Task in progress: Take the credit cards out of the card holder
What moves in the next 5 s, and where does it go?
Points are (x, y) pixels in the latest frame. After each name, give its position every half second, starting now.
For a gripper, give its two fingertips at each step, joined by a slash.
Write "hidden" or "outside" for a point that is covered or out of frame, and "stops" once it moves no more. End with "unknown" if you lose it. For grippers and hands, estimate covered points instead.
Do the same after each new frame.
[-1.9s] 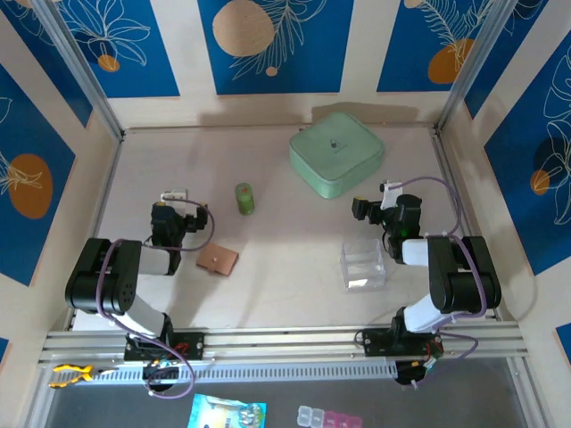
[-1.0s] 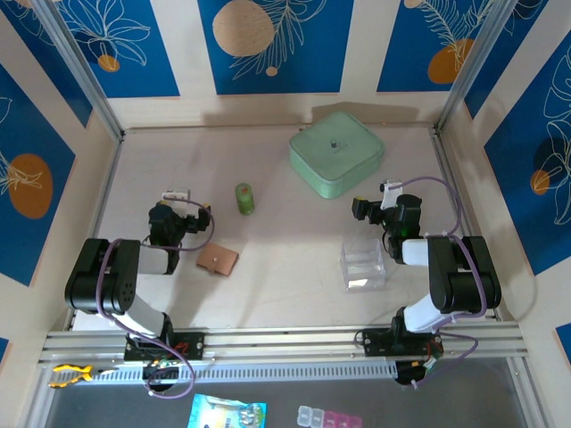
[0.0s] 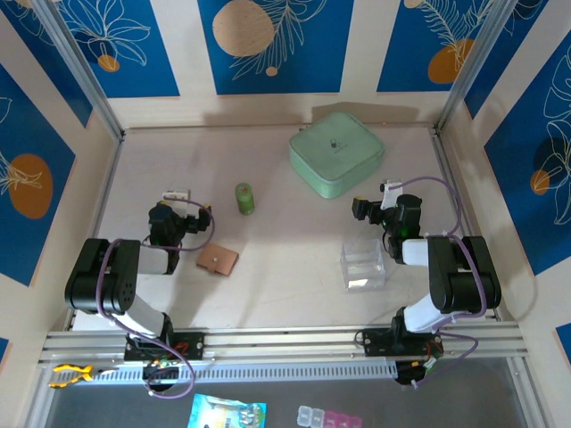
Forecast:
clear plastic box: (363, 265) (363, 265) (363, 265) (363, 265) (363, 265) (363, 265) (363, 265) (363, 265) (357, 258) (350, 257) (322, 242)
robot's left gripper: (172, 196)/(202, 198) (172, 197)/(202, 199) (159, 187)/(192, 186) (154, 187)/(187, 181) (158, 205)/(190, 200) (161, 213)/(193, 208) (161, 215)/(194, 211) stops
robot's right gripper: (373, 192)/(403, 195) (373, 193)/(403, 195) (380, 190)/(411, 195) (380, 214)/(407, 221) (384, 220)/(405, 228) (389, 230)/(400, 234) (392, 235)/(401, 238) (392, 239)/(398, 241) (392, 239)/(395, 241) (386, 239)/(387, 239) (351, 218)/(352, 218)

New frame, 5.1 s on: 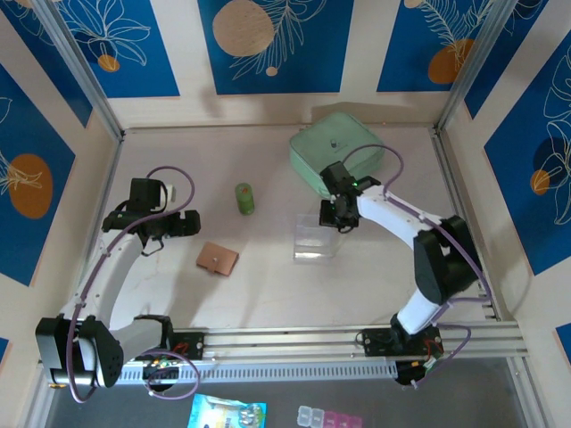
clear plastic box: (315, 238) (293, 218) (288, 213) stops
robot's left gripper: (160, 218)/(193, 214) (161, 219)/(193, 215) (161, 219)/(193, 215) (165, 220)/(197, 216) (170, 224)/(201, 220) (170, 224)/(201, 220) (170, 224)/(201, 220) (170, 226)/(201, 222) (196, 226)/(221, 219) (223, 229)/(247, 224) (217, 241)/(242, 236)
robot's right gripper: (343, 212)/(343, 212) (320, 193)/(320, 193) (315, 189)/(318, 189) (314, 190)/(319, 190) (310, 186)/(318, 187) (306, 188)/(320, 189) (302, 186)/(317, 188) (300, 188)/(316, 189) (304, 195)/(321, 197) (314, 213)/(331, 214) (320, 215)/(337, 216)

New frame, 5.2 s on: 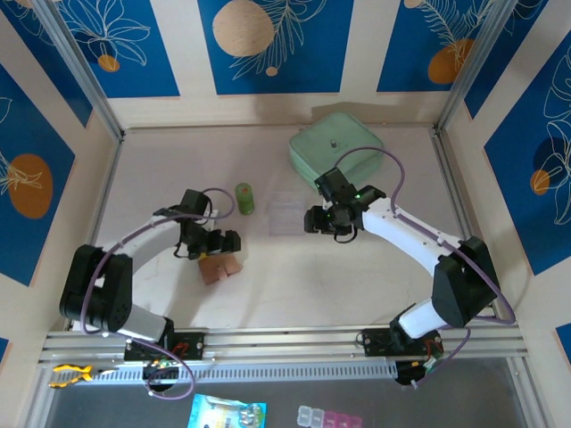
brown leather card holder: (219, 267) (221, 274) (222, 275) (225, 277) (228, 279) (233, 280) (249, 277) (270, 270) (279, 271) stops
robot's left gripper: (213, 247)/(239, 243) (215, 264)/(242, 264) (215, 261)/(245, 265) (222, 264)/(250, 273) (222, 265)/(252, 274) (228, 266)/(254, 274) (247, 265)/(272, 271) (265, 257)/(291, 260) (272, 262)/(298, 263) (273, 265)/(296, 265) (272, 268)/(290, 268)
robot's right gripper: (321, 215)/(338, 216) (328, 220)/(346, 221) (330, 224)/(347, 225) (332, 227)/(349, 229) (332, 227)/(350, 229) (333, 228)/(351, 230) (336, 227)/(354, 229) (344, 225)/(363, 228) (341, 234)/(359, 237) (332, 239)/(350, 242) (315, 240)/(332, 243)

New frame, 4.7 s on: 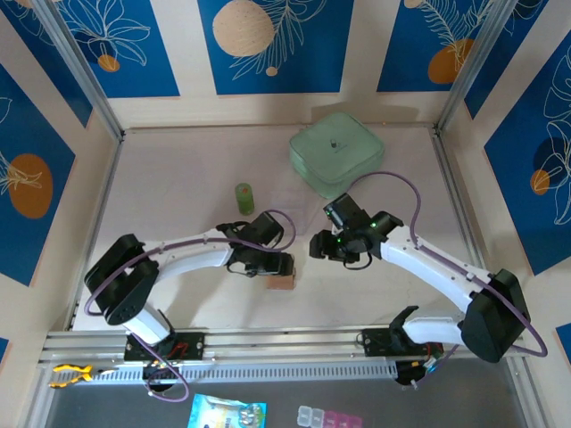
robot's left gripper: (274, 266)/(294, 266) (267, 271)/(285, 271) (273, 275)/(285, 275) (262, 272)/(268, 271) (259, 267)/(259, 267) (260, 268)/(260, 268) (267, 269)/(267, 269) (278, 265)/(278, 265) stops
robot's right gripper: (323, 239)/(341, 242) (308, 244)/(325, 246) (299, 245)/(315, 246) (290, 247)/(302, 247) (287, 254)/(298, 253) (286, 255)/(295, 254) (288, 255)/(292, 255) (288, 254)/(293, 253) (303, 252)/(309, 252) (301, 254)/(307, 254) (302, 257)/(307, 257)

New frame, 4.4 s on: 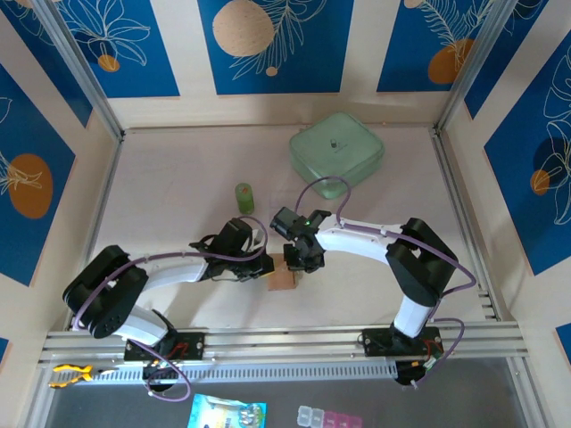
robot's left gripper: (279, 263)/(279, 263) (279, 263)/(279, 263) (278, 261)/(278, 261) (271, 260)/(272, 259) (272, 255)/(274, 254) (269, 254)/(271, 253) (263, 251)/(265, 251) (268, 261)/(269, 261) (264, 271)/(265, 271) (262, 273)/(263, 273) (260, 276)/(260, 276)
robot's right gripper: (302, 254)/(308, 253) (301, 256)/(306, 256) (303, 257)/(306, 257) (303, 252)/(306, 252) (303, 247)/(306, 247) (300, 246)/(302, 246) (290, 239)/(292, 239) (298, 243)/(300, 243) (320, 249)/(323, 249) (320, 256)/(324, 255) (316, 255)/(327, 252)

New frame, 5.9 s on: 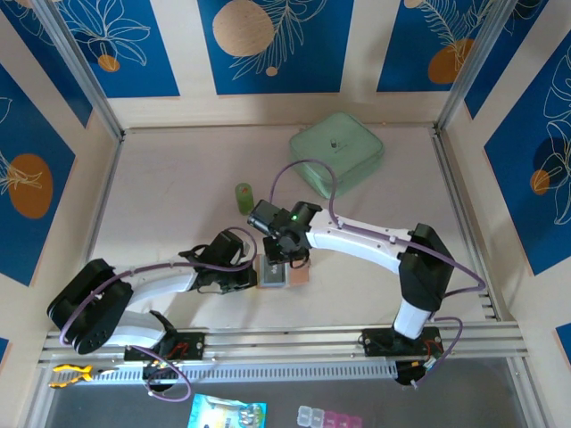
robot's left gripper: (260, 276)/(260, 276) (260, 276)/(261, 276) (260, 276)/(261, 276) (261, 276)/(261, 276) (259, 274)/(260, 274) (267, 261)/(268, 261) (272, 261)/(272, 261) stops
robot's right gripper: (280, 242)/(293, 239) (294, 250)/(311, 249) (302, 250)/(326, 248) (301, 256)/(326, 254) (302, 256)/(327, 254) (294, 244)/(315, 245) (283, 250)/(294, 251) (282, 252)/(290, 253) (285, 253)/(292, 254) (285, 254)/(290, 255) (288, 255)/(296, 256)

